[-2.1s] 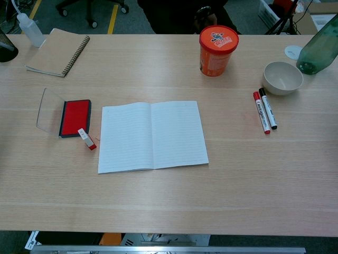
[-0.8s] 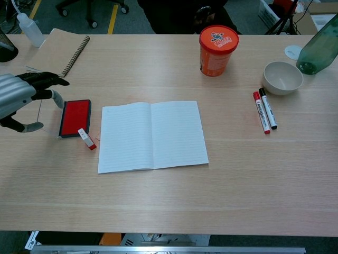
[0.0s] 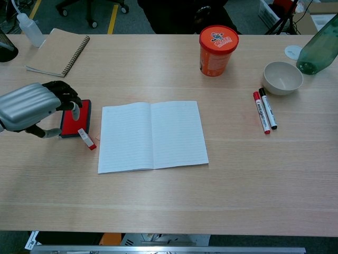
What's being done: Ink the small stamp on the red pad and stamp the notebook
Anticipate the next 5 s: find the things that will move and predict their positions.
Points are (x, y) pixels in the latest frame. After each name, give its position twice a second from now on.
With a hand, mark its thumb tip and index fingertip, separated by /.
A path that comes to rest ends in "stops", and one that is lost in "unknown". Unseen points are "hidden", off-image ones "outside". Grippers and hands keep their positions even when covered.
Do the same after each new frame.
silver and black robot hand: (60, 131)/(76, 119) (62, 128)/(78, 116) (64, 132)/(79, 123) (63, 135)/(76, 126) (62, 138)/(75, 130) (64, 136)/(73, 131) (69, 137)/(83, 131) (74, 138)/(88, 130) (76, 139)/(91, 131) (73, 141)/(87, 133) (73, 143)/(87, 136)

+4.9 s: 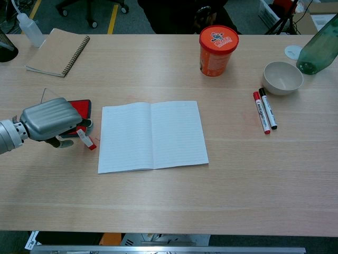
small white and red stamp: (87, 140) (86, 141) (87, 141) (87, 141) (88, 140) (89, 139) (90, 130) (87, 113) (77, 110) (74, 112) (74, 111)
silver and black robot hand: (72, 142)/(87, 135) (76, 145)/(89, 138) (80, 146)/(92, 140) (82, 143)/(92, 139) (84, 141)/(91, 140) (86, 139)/(90, 139) (86, 129)/(91, 129) (84, 113)/(90, 112) (73, 110)/(80, 109) (71, 112)/(77, 111) (71, 112)/(77, 111)

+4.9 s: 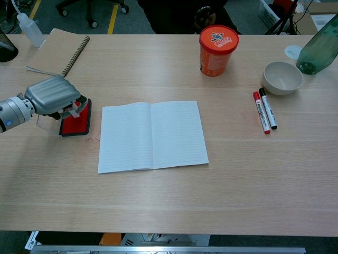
small white and red stamp: (74, 111) (74, 111) (75, 110) (75, 109) (75, 109) (75, 108) (77, 108) (87, 117) (105, 129) (117, 138) (118, 141)
silver and black robot hand: (71, 112)/(77, 112) (72, 112)/(78, 111) (72, 110)/(78, 109) (72, 109)/(78, 108) (72, 109)/(78, 108) (72, 109)/(78, 108) (73, 108)/(79, 107) (82, 115)/(89, 114) (100, 127)/(107, 126) (112, 136)/(118, 135) (113, 140)/(119, 139)

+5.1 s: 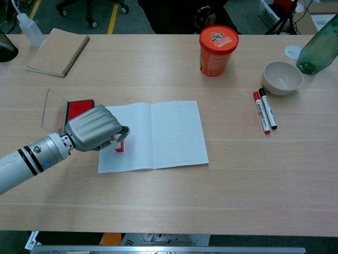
small white and red stamp: (118, 142) (119, 142) (120, 142) (120, 143) (103, 134) (91, 138) (82, 140) (80, 141) stops
silver and black robot hand: (113, 141)/(119, 140) (115, 143)/(120, 142) (116, 142)/(123, 142) (116, 142)/(122, 142) (97, 133)/(105, 132) (85, 137)/(92, 137) (78, 139)/(83, 139) (76, 140)/(81, 140) (75, 141)/(81, 140) (74, 139)/(81, 138) (70, 135)/(82, 131)

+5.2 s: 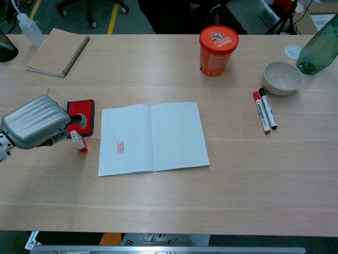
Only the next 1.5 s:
silver and black robot hand: (68, 133)/(82, 128) (54, 110)/(69, 102) outside outside

